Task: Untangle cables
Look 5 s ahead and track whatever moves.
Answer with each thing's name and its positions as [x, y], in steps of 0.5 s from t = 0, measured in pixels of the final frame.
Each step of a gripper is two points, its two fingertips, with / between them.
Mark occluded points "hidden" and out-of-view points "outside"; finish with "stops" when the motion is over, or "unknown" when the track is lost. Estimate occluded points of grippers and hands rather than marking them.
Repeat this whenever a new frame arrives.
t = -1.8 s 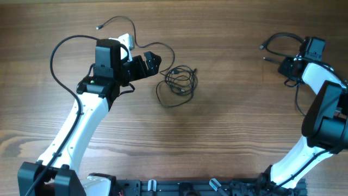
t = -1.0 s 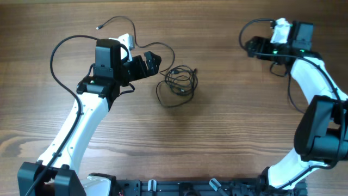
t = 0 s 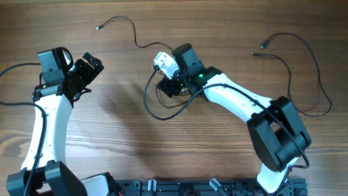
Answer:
long thin black cable: [157, 59] [150, 53] [155, 48] [161, 43] [163, 39] [163, 36] [163, 33] [190, 39] [211, 36] [212, 43] [226, 65]
thin black cable with small plugs: [177, 85] [170, 89] [176, 85] [182, 82] [172, 85] [150, 93] [129, 100] [126, 102] stops
robot's left gripper: [83, 80]/[100, 61] [83, 80]/[100, 61] [84, 80]/[100, 61] [133, 73]/[146, 68] [161, 66]/[171, 69] [150, 74]/[150, 74] [113, 86]/[122, 82] [115, 87]/[130, 82] [130, 86]/[146, 90] [127, 87]/[145, 88] [127, 86]/[144, 88]
robot's right gripper: [158, 86]/[167, 72] [146, 44]/[146, 44] outside outside outside outside outside outside outside [281, 38]/[281, 38] [273, 72]/[294, 89]

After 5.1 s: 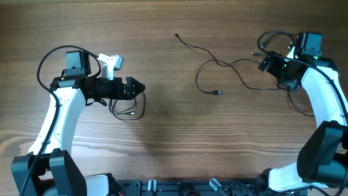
long thin black cable: [228, 70] [227, 68] [235, 59] [252, 51] stops
robot's left gripper: [127, 86]/[144, 88] [127, 86]/[144, 87] [127, 87]/[144, 87] [122, 86]/[142, 85] [79, 101]/[97, 82] [89, 107]/[96, 99] [120, 111]/[128, 103] [120, 117]/[130, 106] [135, 123]/[148, 120] [135, 128]/[142, 129] [131, 122]/[153, 125]
robot's right gripper: [258, 63]/[278, 76] [208, 67]/[208, 68] [236, 43]/[236, 43] [270, 27]/[284, 36] [194, 53]/[199, 55] [158, 86]/[168, 90] [176, 88]/[183, 90] [177, 89]/[184, 91] [189, 80]/[198, 82] [190, 80]/[200, 83] [186, 81]/[200, 86]

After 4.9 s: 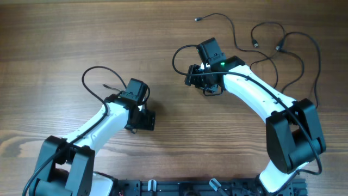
thin black cable with small plugs: [127, 107] [127, 108] [152, 91] [177, 75] [175, 67] [174, 59] [166, 56] [154, 58] [156, 61] [190, 52] [197, 54]
robot's left gripper: [126, 122]/[150, 124] [147, 128]/[150, 130] [154, 52]/[154, 52] [126, 52]/[128, 50] [118, 78]/[127, 71] [118, 79]/[137, 70] [147, 55]/[159, 50] [114, 67]/[135, 57] [100, 76]/[124, 65] [126, 70]/[142, 64] [125, 70]/[142, 65]
robot's right gripper: [186, 81]/[200, 85] [187, 81]/[200, 86] [181, 76]/[195, 82] [171, 61]/[178, 64] [195, 65]/[207, 68] [184, 53]/[185, 53] [170, 37]/[170, 37] [168, 39]/[168, 39] [175, 34]/[175, 34] outside [227, 35]/[232, 41]

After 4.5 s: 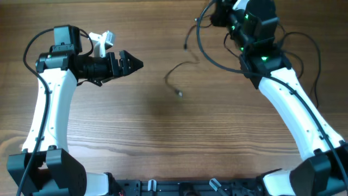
thin black cable with small plugs: [190, 52] [197, 54] [204, 56] [210, 58] stops
robot's left gripper: [126, 70]/[142, 64] [125, 70]/[142, 65] [122, 72]/[141, 66] [122, 72]/[140, 66] [110, 72]/[134, 69] [119, 76]/[142, 79] [118, 112]/[140, 112] [95, 103]/[123, 104] stops
robot's right gripper: outside [227, 35]/[232, 41] [235, 45]/[255, 60] [231, 45]/[250, 59] [231, 45]/[250, 59] [230, 45]/[250, 59] [230, 45]/[250, 59] [230, 45]/[250, 59] [230, 45]/[250, 59] [230, 45]/[250, 58] [278, 6]/[301, 23]

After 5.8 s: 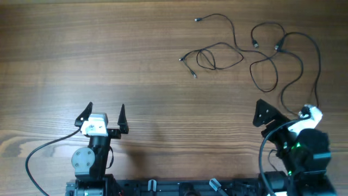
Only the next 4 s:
robot's right gripper: [260, 100]/[278, 113] [276, 99]/[305, 92] [261, 94]/[291, 94] [246, 102]/[276, 97] stops

